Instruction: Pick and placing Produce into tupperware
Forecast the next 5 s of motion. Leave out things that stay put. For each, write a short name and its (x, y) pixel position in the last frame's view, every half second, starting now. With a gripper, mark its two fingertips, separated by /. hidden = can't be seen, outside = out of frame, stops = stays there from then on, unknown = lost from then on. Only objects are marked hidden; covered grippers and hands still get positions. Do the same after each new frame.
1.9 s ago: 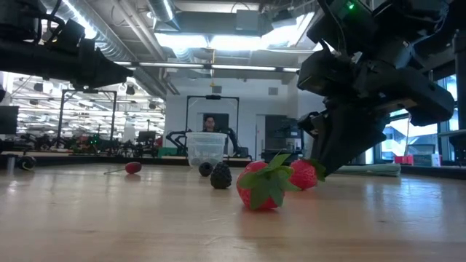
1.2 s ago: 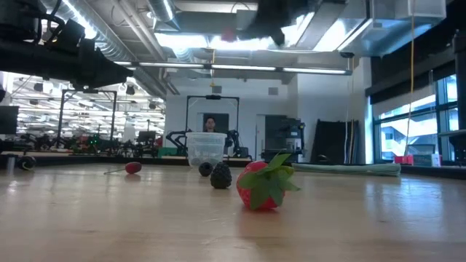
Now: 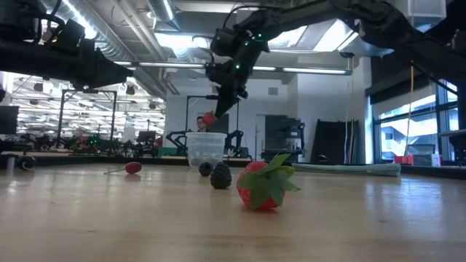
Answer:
red strawberry with green leaves: (209, 118) (215, 131) (214, 131) (212, 134) (209, 144) (206, 155) (205, 159) stops
robot's right gripper: (216, 115)/(216, 115) (222, 128)/(222, 128) (222, 128)/(222, 128) (217, 127)/(218, 127) (213, 133)/(213, 133) (212, 134)/(212, 134) (211, 115)/(214, 116) (209, 22)/(208, 28) (177, 31)/(177, 39) (192, 88)/(190, 93) (203, 114)/(201, 117)

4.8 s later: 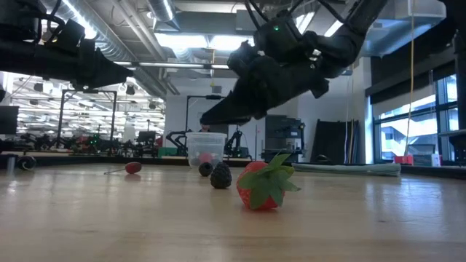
small dark berry: (206, 169) (206, 169) (206, 169) (206, 169) (206, 169) (205, 144) (207, 108) (215, 51) (212, 105) (210, 130) (208, 137)
robot's right gripper: (203, 115)/(201, 119) (203, 113)/(200, 117) (202, 120)/(202, 122) (199, 146)/(200, 145) (195, 174)/(196, 171) (199, 178)/(201, 176) (192, 98)/(195, 102) (211, 42)/(214, 46) (206, 109)/(210, 112) (206, 127)/(210, 129) (205, 127)/(210, 129)

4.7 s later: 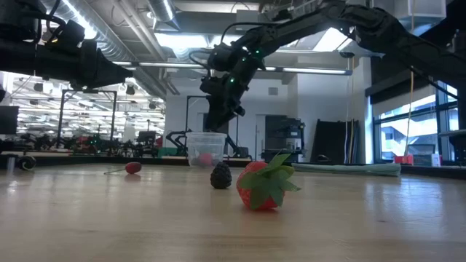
small dark berry: (210, 131) (207, 141) (203, 151) (199, 161) stops
robot's right gripper: (206, 127)/(210, 129) (204, 126)/(208, 128) (202, 125)/(208, 128) (202, 49)/(204, 61) outside (239, 8)/(227, 29) (235, 147)/(230, 147) (237, 154)/(232, 154) (236, 155)/(232, 155) (247, 158)/(232, 158) (234, 151)/(220, 150)

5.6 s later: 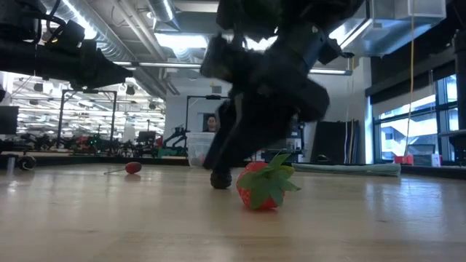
bumpy blackberry: (221, 176) (221, 176) (220, 176) (217, 155) (207, 76) (206, 97) (205, 117) (206, 136) (195, 159) stops
robot's right gripper: (214, 167)/(203, 164) (222, 193)/(211, 187) (230, 199)/(221, 193) (223, 187)/(218, 184) (196, 56)/(198, 60) (202, 64)/(205, 66) (200, 118)/(204, 120) (201, 135)/(205, 136) (200, 134)/(206, 136) (197, 78)/(201, 81) (232, 56)/(232, 64)

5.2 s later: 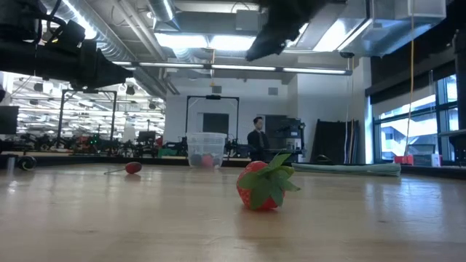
red strawberry with green leaves: (264, 185) (264, 185) (264, 185) (264, 185) (264, 185) (264, 185) (265, 187) (262, 185) (258, 183) (238, 98) (236, 21)
robot's right gripper: (247, 52)/(245, 59) (265, 22)/(257, 34) (269, 13)/(255, 33) outside/(260, 31) outside/(223, 17) (256, 97)/(232, 126) (245, 174)/(241, 176) (248, 198)/(246, 194) (247, 198)/(246, 196) (221, 124)/(225, 133) (228, 3)/(232, 14)

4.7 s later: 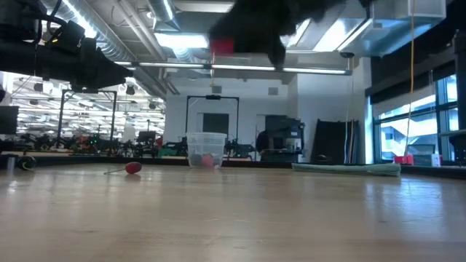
red strawberry with green leaves: (226, 42) (242, 7) (232, 64) (221, 120) (217, 134) (211, 141) (210, 146) (210, 151) stops
robot's right gripper: (209, 41)/(214, 55) (231, 5)/(236, 13) (206, 62)/(212, 67) (212, 125)/(217, 127) (210, 130)/(216, 132) (204, 136)/(210, 138) (203, 135)/(209, 137) (200, 132)/(210, 136) (221, 25)/(228, 35) outside outside/(319, 6)

